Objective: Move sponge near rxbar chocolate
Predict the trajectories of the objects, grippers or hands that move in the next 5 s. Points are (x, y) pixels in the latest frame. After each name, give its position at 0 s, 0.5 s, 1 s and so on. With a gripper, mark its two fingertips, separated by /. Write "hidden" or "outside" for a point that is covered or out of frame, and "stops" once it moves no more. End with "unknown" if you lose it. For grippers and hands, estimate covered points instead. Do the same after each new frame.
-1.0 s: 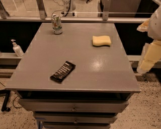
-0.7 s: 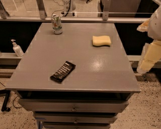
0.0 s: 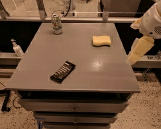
yellow sponge: (102, 41) (102, 41) (102, 41) (102, 41) (102, 41) (101, 41) (100, 42) (101, 41) (101, 38) (100, 36) (96, 38)
robot gripper with yellow fingers: (128, 63)/(131, 26) (116, 55)/(124, 26) (107, 50)/(118, 27) (102, 48)/(113, 28) (99, 47)/(110, 30) (98, 46)/(107, 33) (99, 43)/(104, 35) (101, 40)/(103, 36) (101, 36)/(101, 35) (100, 34)/(100, 32) (97, 36)/(97, 33)

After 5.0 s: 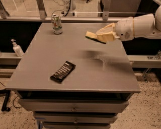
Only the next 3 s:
yellow sponge: (96, 38) (89, 48) (82, 58) (80, 60) (80, 61) (79, 59) (80, 58)
robot gripper with yellow fingers: (97, 36)/(97, 33) (89, 46)/(89, 43) (81, 57)/(81, 53) (79, 60)/(79, 56) (78, 62)/(79, 58) (81, 70)/(81, 52) (90, 76)/(89, 42)

